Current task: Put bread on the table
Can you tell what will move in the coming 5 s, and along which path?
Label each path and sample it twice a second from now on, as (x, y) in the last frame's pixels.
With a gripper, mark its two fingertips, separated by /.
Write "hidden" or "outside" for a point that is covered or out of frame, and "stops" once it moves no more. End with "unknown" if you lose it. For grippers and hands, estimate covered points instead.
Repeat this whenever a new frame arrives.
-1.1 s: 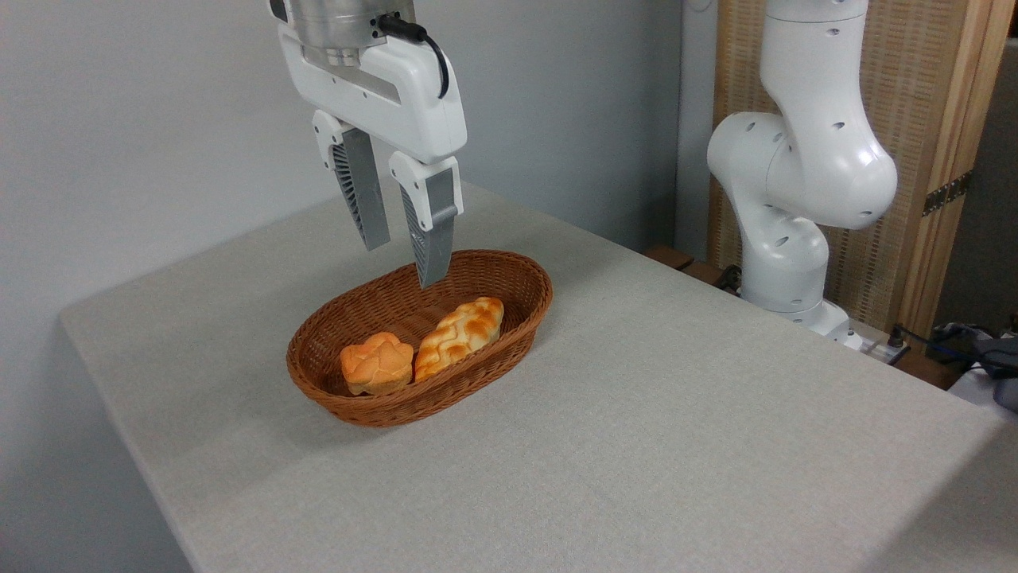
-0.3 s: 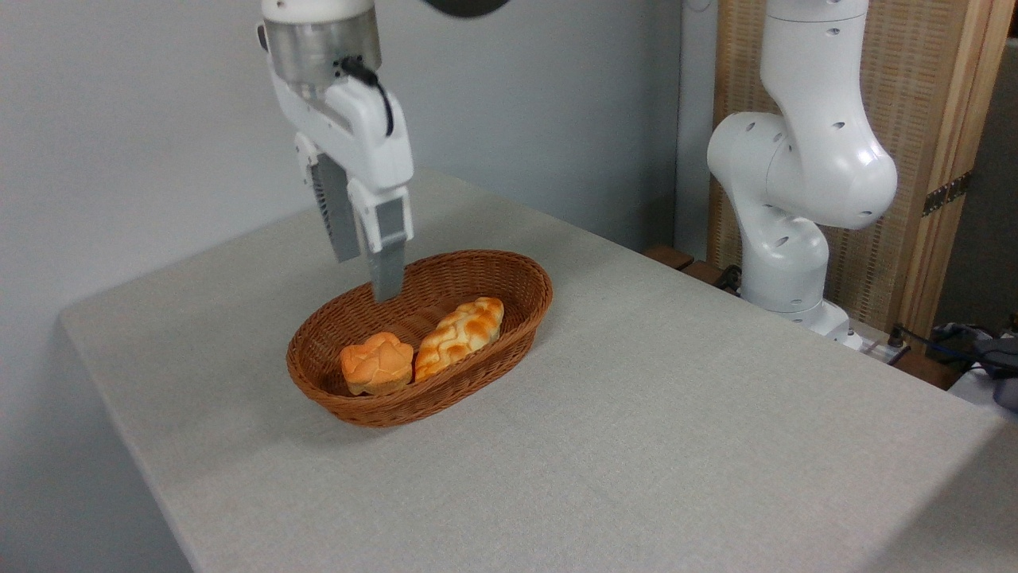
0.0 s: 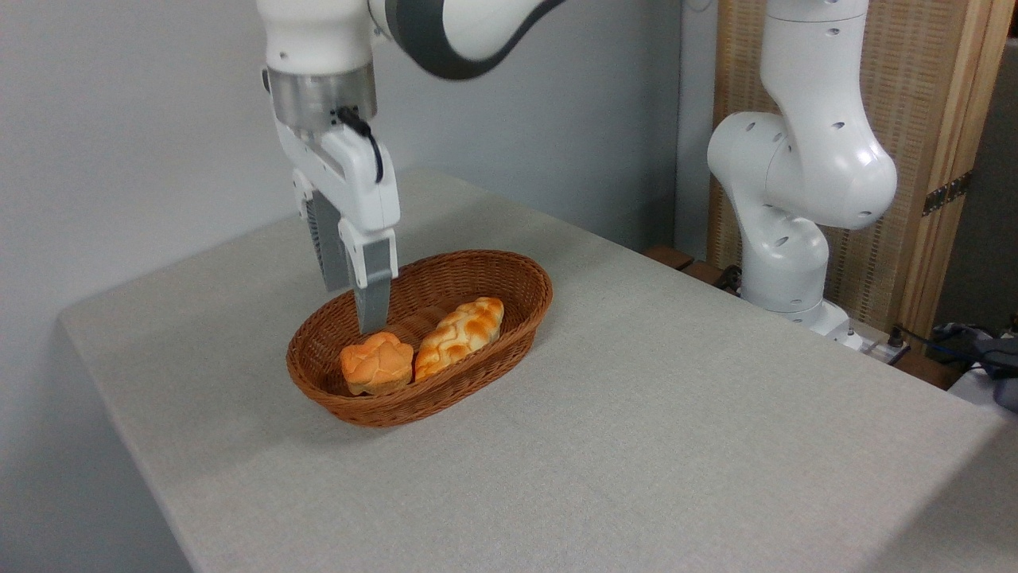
round orange bread roll: (377, 364) (377, 364) (377, 364) (379, 349) (382, 333) (390, 335) (411, 424) (418, 477) (428, 501) (437, 516) (437, 516)
white robot gripper with grey fingers: (336, 290)/(372, 331) (352, 317)/(383, 357) (364, 345)/(393, 384) (367, 333)/(393, 367) (369, 322)/(393, 351) (378, 326)/(401, 353) (398, 414)/(424, 445) (394, 449)/(428, 493) (387, 396)/(434, 447) (377, 303)/(431, 343) (361, 271)/(415, 306)

